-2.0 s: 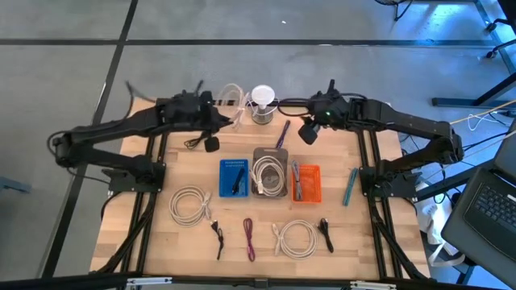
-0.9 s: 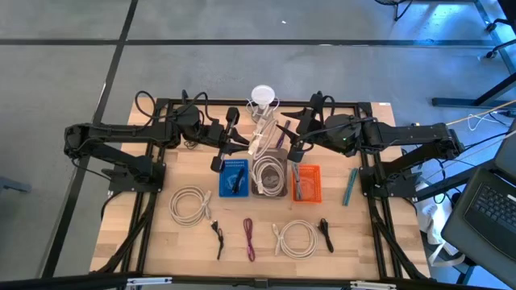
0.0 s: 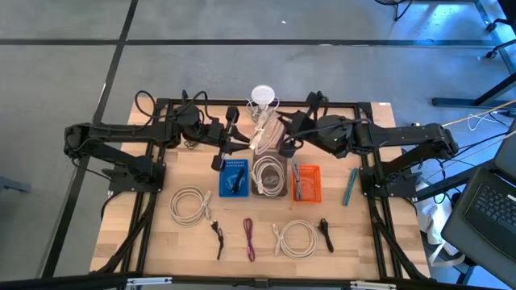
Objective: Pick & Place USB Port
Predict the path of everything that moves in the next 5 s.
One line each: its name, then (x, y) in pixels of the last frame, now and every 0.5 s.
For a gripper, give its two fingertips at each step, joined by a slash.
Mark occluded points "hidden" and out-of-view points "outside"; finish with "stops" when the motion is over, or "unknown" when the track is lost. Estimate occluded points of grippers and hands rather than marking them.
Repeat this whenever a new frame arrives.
white coiled cable: (266, 130) (269, 145) (271, 159) (271, 168) (268, 169) (264, 172) stops
robot's left gripper: (256, 146)/(255, 148) (255, 135)/(254, 146) (254, 130)/(253, 142) (254, 129)/(253, 141) (254, 128)/(253, 140) (254, 129)/(253, 140) stops
robot's right gripper: (276, 112)/(277, 111) (297, 122)/(298, 122) (292, 148)/(293, 147) (286, 157)/(286, 156) (279, 165)/(280, 165) (274, 167)/(275, 165) (283, 157)/(287, 150) (294, 136)/(299, 129) (291, 127)/(293, 120) (291, 134)/(289, 127) (286, 139)/(282, 132)

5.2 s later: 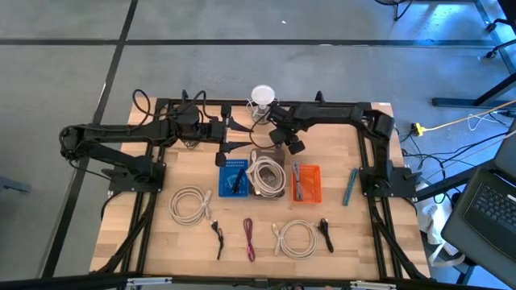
purple bundled cable: (283, 135) (283, 135) (283, 135) hidden hidden (302, 170) (303, 175) (304, 179) (304, 180) stops
robot's right gripper: (285, 140)/(281, 134) (282, 141)/(280, 137) (282, 140)/(280, 136) (282, 137)/(282, 137) (288, 127)/(288, 127) (295, 150)/(295, 149) (299, 173)/(299, 173) (299, 169)/(299, 169) (304, 172)/(304, 172) (304, 174)/(304, 174) (301, 176)/(305, 173)

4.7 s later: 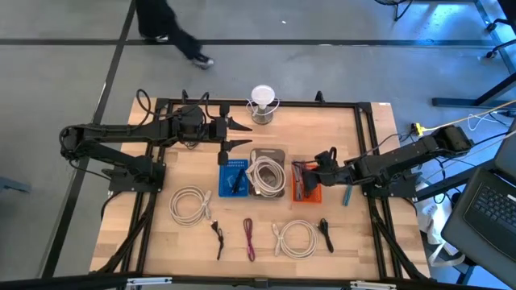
black bundled cable: (198, 141) (198, 141) (198, 141) (198, 141) (198, 141) (198, 140) (209, 139) (229, 165) hidden (236, 178) (238, 179)
robot's left gripper: (252, 131)/(252, 140) (251, 133)/(250, 142) (227, 139)/(229, 146) (203, 135)/(207, 141) (195, 136)/(198, 142) (199, 140)/(199, 142) (206, 142)/(206, 143) (224, 163)/(224, 164) (231, 170)/(231, 170) (231, 173)/(230, 174) (241, 175)/(236, 176)
robot's right gripper: (303, 174)/(304, 173) (299, 172)/(303, 168) (301, 158)/(304, 152) (305, 153)/(308, 148) stops

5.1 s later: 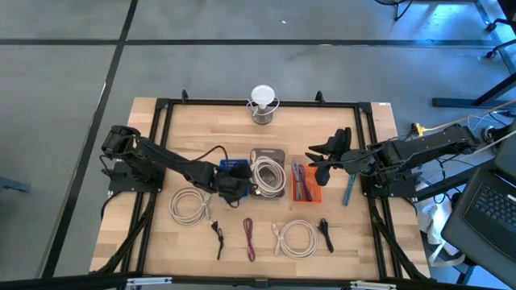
white coiled cable: (190, 205) (190, 205) (190, 205) (190, 205) (190, 205) hidden hidden hidden (189, 206) hidden (232, 170)
robot's left gripper: (241, 173)/(236, 175) (222, 152)/(223, 160) (195, 160)/(199, 165) (195, 186)/(198, 192) (195, 199)/(197, 205) (198, 201)/(200, 207) (212, 212)/(213, 219) (196, 208)/(198, 215) (193, 213)/(195, 219) (188, 210)/(188, 211) (227, 183)/(227, 184)
robot's right gripper: (306, 154)/(309, 148) (306, 154)/(309, 148) (307, 154)/(310, 149) (307, 157)/(310, 151) (306, 157)/(309, 152) (304, 176)/(305, 170) (307, 183)/(308, 178) (308, 183)/(309, 177) (308, 183)/(309, 177) (308, 183)/(309, 177) (301, 178)/(302, 172)

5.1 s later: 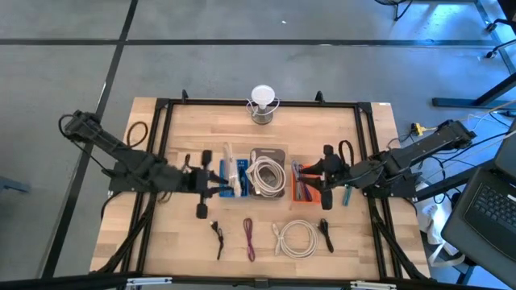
white coiled cable: (232, 170) (244, 172) (256, 174) (255, 174) (259, 173) (266, 171) (266, 170) (263, 172) (261, 174) stops
robot's left gripper: (235, 185)/(235, 187) (250, 191)/(249, 192) (253, 191)/(252, 192) (252, 191)/(252, 192) (253, 191)/(251, 194) (246, 188)/(241, 195) (245, 186)/(241, 195) (245, 186)/(241, 194) (245, 185)/(241, 193) (245, 186)/(241, 194) (243, 193)/(238, 201)
robot's right gripper: (298, 179)/(299, 172) (286, 175)/(287, 167) (277, 155)/(280, 148) (256, 165)/(259, 153) (259, 153)/(260, 151) (285, 157)/(286, 156) (279, 155)/(279, 154) (274, 163)/(274, 162) (267, 169)/(268, 167) (266, 166)/(270, 159) (306, 166)/(311, 161)

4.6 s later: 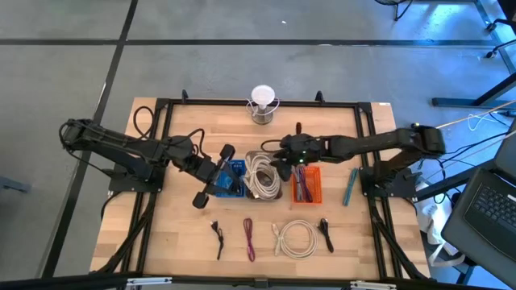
teal bundled cable: (350, 187) (350, 187) (347, 185) (341, 180) (334, 176) (320, 173) (307, 174) (302, 176) stops
robot's left gripper: (245, 187)/(240, 196) (242, 194)/(238, 202) (241, 195)/(237, 203) (241, 195)/(236, 203) (241, 195)/(236, 203) (241, 195)/(236, 203) (241, 195)/(236, 203) (241, 195)/(236, 203) (241, 195)/(236, 203) (236, 196)/(233, 203) (218, 210)/(219, 217)
robot's right gripper: (269, 164)/(273, 157) (315, 172)/(321, 168) (341, 187)/(348, 186) (342, 196)/(350, 195) (339, 192)/(340, 192) (319, 187)/(319, 187) (311, 187)/(311, 187) (306, 190)/(307, 190) (304, 190)/(310, 188) (307, 174)/(314, 170) (314, 158)/(322, 153)

